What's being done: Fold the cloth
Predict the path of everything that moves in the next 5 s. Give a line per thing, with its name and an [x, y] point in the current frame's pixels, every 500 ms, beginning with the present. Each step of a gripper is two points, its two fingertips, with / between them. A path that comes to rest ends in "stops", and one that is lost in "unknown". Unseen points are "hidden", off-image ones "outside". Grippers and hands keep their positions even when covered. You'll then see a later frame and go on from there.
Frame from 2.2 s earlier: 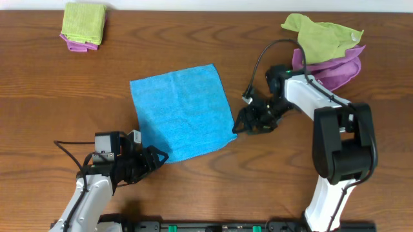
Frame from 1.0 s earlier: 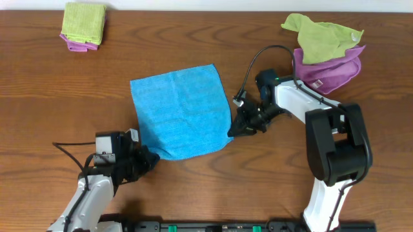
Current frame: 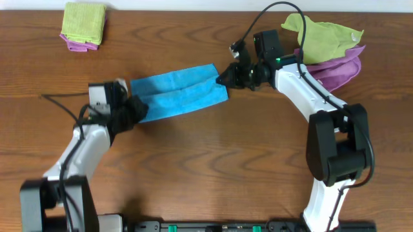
blue cloth: [179, 92] [179, 89] [178, 87] [178, 86] [178, 86] [178, 86] [178, 87] [185, 88] [196, 89] stops
robot's left gripper: [146, 103]/[147, 103] [143, 86]/[143, 86] [140, 81]/[140, 80] [141, 92]/[141, 92] [134, 94]/[146, 87] [131, 80]/[141, 76] [130, 79]/[142, 73] [131, 79]/[143, 73] [155, 85]/[166, 82] [161, 89]/[162, 89] [159, 90]/[159, 90]
robot's right gripper: [216, 79]/[216, 79] [208, 63]/[208, 63] [207, 63]/[207, 63] [215, 70]/[215, 70] [212, 68]/[220, 71] [212, 63]/[212, 63] [210, 69]/[210, 69] [223, 83]/[223, 83] [231, 82]/[231, 82] [236, 58]/[236, 58] [253, 61]/[274, 66]

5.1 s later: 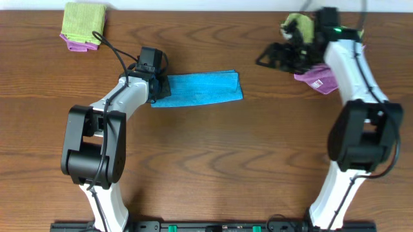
blue cloth: [196, 89] [196, 89] [196, 89] [196, 90] [204, 88] [212, 87] [219, 86] stops
robot's left gripper: [159, 91]/[159, 90] [159, 92]/[159, 92] [159, 92]/[159, 92] [160, 92]/[161, 92] [147, 56]/[147, 56] [125, 63]/[127, 63] [121, 72]/[124, 71] [120, 71]/[124, 70] [116, 67]/[122, 66] [119, 66]/[126, 65] [147, 79]/[174, 72]
robot's right gripper: [259, 61]/[277, 67] [234, 73]/[244, 80] [226, 75]/[238, 84] [229, 84]/[229, 84] [267, 72]/[267, 72] [228, 70]/[228, 70] [224, 82]/[224, 82] [200, 94]/[221, 84] [200, 84]/[224, 75] [210, 63]/[225, 57] [235, 68]/[235, 68]

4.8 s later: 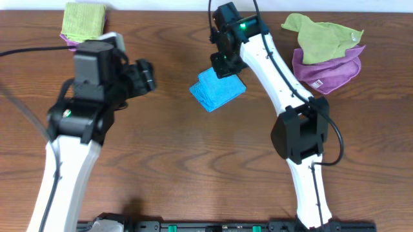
blue cloth: [218, 86] [218, 86] [218, 86] [215, 90] [212, 93] [192, 68] [152, 29] [86, 12] [74, 5] [77, 5] [80, 9]
robot's left gripper: [127, 75]/[155, 68] [173, 91]/[194, 82] [189, 106]/[205, 96] [193, 108]/[209, 98] [197, 106]/[212, 95] [201, 93]/[202, 92] [142, 19]/[143, 19] [83, 11]/[83, 11] [78, 4]/[78, 4] [78, 4]/[78, 3] [84, 11]/[84, 11]
robot's right gripper: [225, 72]/[225, 72] [245, 65]/[245, 65] [243, 74]/[243, 74] [234, 73]/[234, 73] [220, 82]/[220, 82] [231, 83]/[231, 83] [260, 57]/[260, 57] [257, 56]/[257, 56] stops

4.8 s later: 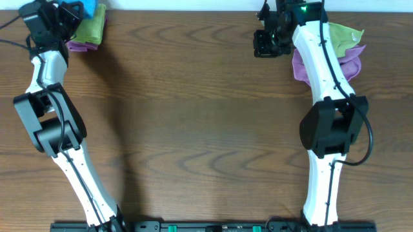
blue cloth: [77, 6] [82, 13] [83, 16] stops
robot's left gripper: [80, 5]/[80, 5] [82, 23]/[90, 7] [77, 41]/[82, 22] [68, 51]/[79, 29] [50, 63]/[82, 49] [74, 131]/[114, 126] [84, 146]/[121, 138] [84, 146]/[121, 138] [82, 141]/[121, 138] [101, 150]/[133, 147] [105, 152]/[135, 149]
robot's right gripper: [255, 53]/[255, 53] [255, 52]/[255, 52] [255, 52]/[255, 52] [247, 55]/[265, 56] [279, 45]/[317, 41] [298, 91]/[342, 85] [301, 133]/[343, 126] [300, 136]/[342, 129] stops

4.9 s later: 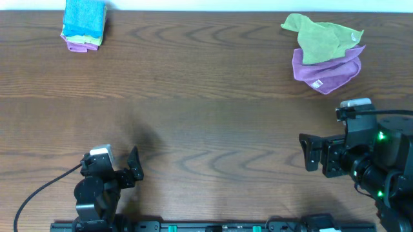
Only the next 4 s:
robot's right gripper: [300, 136]/[343, 129] [300, 136]/[343, 129] [300, 136]/[343, 129] [307, 130]/[352, 124] [293, 154]/[330, 149] [283, 163]/[316, 160] stops

